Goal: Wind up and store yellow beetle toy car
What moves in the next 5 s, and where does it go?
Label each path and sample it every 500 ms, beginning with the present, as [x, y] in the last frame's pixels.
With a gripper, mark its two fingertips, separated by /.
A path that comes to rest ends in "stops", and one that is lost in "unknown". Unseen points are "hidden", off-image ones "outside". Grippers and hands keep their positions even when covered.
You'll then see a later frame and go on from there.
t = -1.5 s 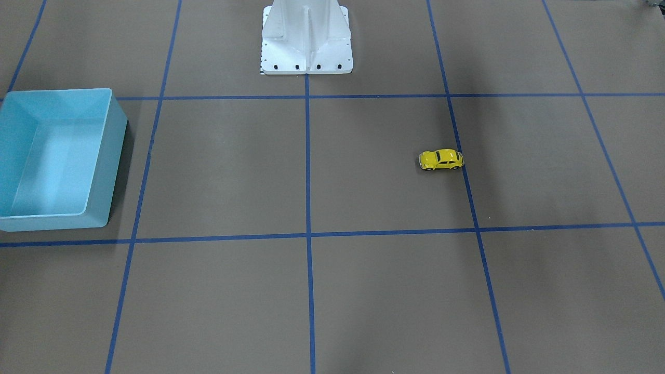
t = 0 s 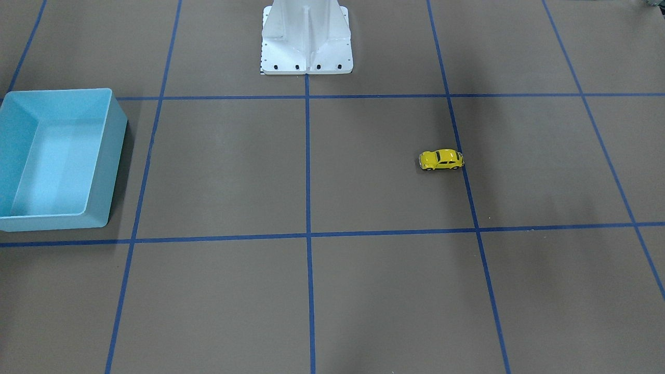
robot's left gripper: outside outside outside outside/[664, 94] [616, 102]/[569, 83] [539, 94]/[504, 68] [503, 94]/[477, 65] [473, 104]/[454, 75] [459, 128]/[445, 98] [449, 149]/[437, 118] [446, 170]/[436, 139]

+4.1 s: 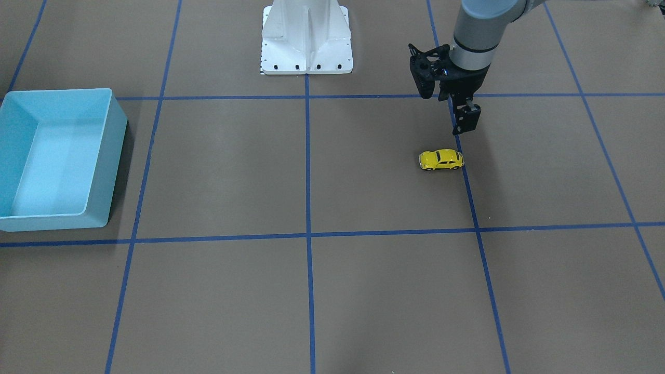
yellow beetle toy car: [442, 160] [442, 160] [442, 160] [442, 160] [442, 160] [442, 160] [442, 160] [440, 158] [435, 153] [430, 148] [424, 145]
robot's left gripper: [454, 136]/[441, 105] [449, 154]/[437, 123] [446, 171]/[435, 141] [442, 172]/[432, 142] [440, 173]/[431, 143] [441, 174]/[432, 145] [438, 170]/[432, 151] [434, 160]/[433, 159] [429, 149]/[429, 149] [425, 148]/[425, 148] [417, 144]/[417, 144]

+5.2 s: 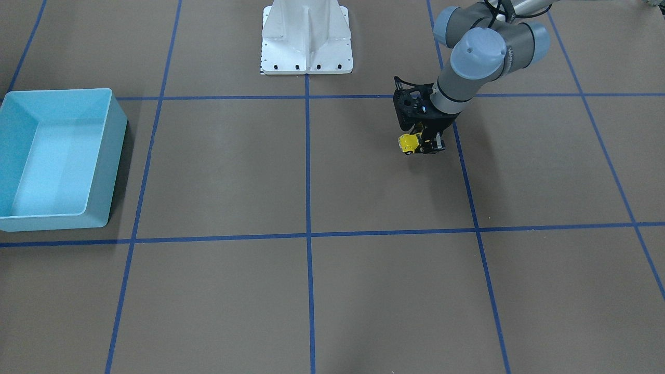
yellow beetle toy car: [421, 143] [418, 149] [422, 150] [427, 150] [432, 151] [437, 151] [441, 152] [446, 153] [452, 153] [458, 153] [463, 154]
robot's left gripper: [415, 145]/[415, 145] [411, 151]/[411, 151] [413, 151]/[413, 151] [421, 150]/[421, 150] [425, 151]/[425, 151] [428, 153]/[428, 153] [433, 154]/[433, 154] [440, 154]/[440, 154] [445, 153]/[445, 153] [453, 153]/[453, 153] [458, 154]/[458, 154]

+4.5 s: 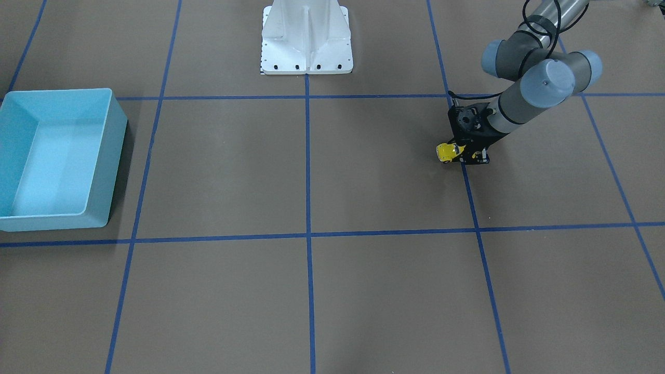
yellow beetle toy car: [458, 153] [463, 154] [468, 155] [474, 156] [481, 156] [490, 156] [499, 157] [507, 158] [514, 159] [452, 160] [367, 160]
robot's left gripper: [454, 153]/[454, 153] [458, 154]/[458, 154] [463, 157]/[463, 157] [467, 157]/[467, 157] [477, 157]/[477, 157] [484, 156]/[484, 156] [493, 159]/[493, 159] [509, 159]/[509, 159] [524, 166]/[521, 151] [540, 171]/[532, 140] [542, 172]/[534, 141]

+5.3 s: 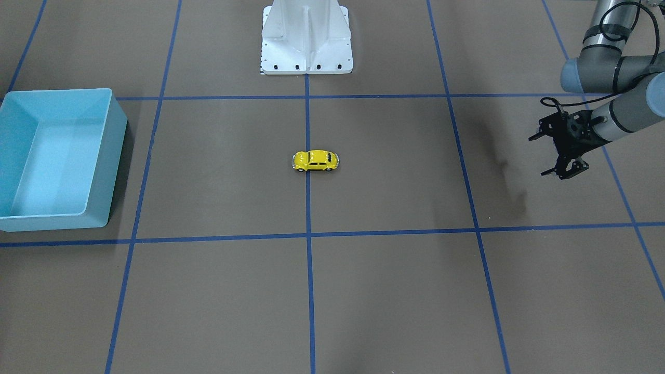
yellow beetle toy car: [316, 161] [307, 161] [298, 161] [292, 161] [292, 161] [292, 161] [292, 161] [292, 161] [287, 163] [278, 168] [277, 168]
robot's left gripper: [541, 173]/[530, 142] [543, 175]/[521, 146] [567, 179]/[536, 160] [614, 166]/[576, 160] outside/[633, 146] outside/[663, 130] outside stops
robot's right gripper: outside outside outside outside [90, 162]/[45, 186] [168, 141]/[134, 172] [245, 135]/[221, 167] [282, 141]/[264, 170] [304, 157]/[290, 186] [306, 142]/[293, 172] [291, 149]/[278, 178]

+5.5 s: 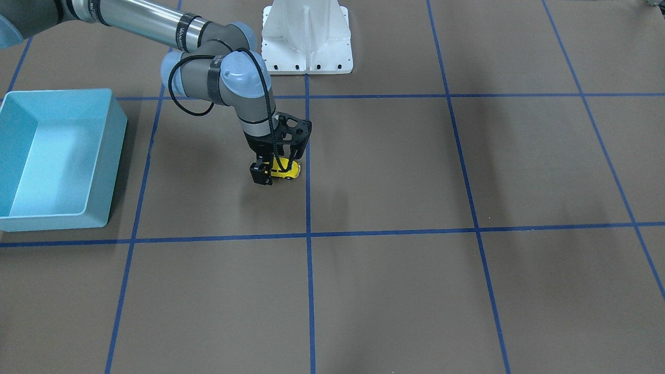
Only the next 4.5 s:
yellow beetle toy car: [277, 168] [276, 170] [205, 152] [128, 132] [67, 124] [54, 149] [56, 155] [59, 160] stops
robot's right gripper: [282, 157]/[269, 185] [278, 165]/[271, 180] [236, 144]/[227, 159] [128, 122]/[118, 137] [61, 109]/[53, 125] [55, 137]/[47, 152] [58, 143]/[51, 158] [49, 123]/[32, 156] outside outside

